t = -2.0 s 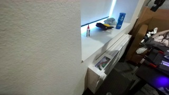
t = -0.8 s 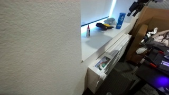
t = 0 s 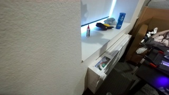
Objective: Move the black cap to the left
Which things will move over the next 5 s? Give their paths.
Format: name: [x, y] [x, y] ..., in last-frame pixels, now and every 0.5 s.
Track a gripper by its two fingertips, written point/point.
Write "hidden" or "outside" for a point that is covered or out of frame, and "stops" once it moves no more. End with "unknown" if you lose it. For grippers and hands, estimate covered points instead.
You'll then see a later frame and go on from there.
black robot gripper: outside [101, 5]/[109, 5] [100, 16]/[107, 17] [101, 16]/[108, 17] [101, 17]/[108, 18] [99, 19]/[106, 19] [97, 21]/[104, 21] [96, 23]/[103, 22] [96, 24]/[102, 23] [97, 24]/[101, 24] [97, 23]/[98, 23]

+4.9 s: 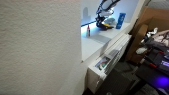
black cap with yellow brim: [104, 26] [98, 25] [93, 22] [91, 13] [90, 5] hidden hidden [78, 9] hidden hidden hidden
black robot gripper: [98, 25]/[100, 25] [93, 19]/[94, 19] [88, 14]/[89, 14] outside outside outside outside outside outside outside outside

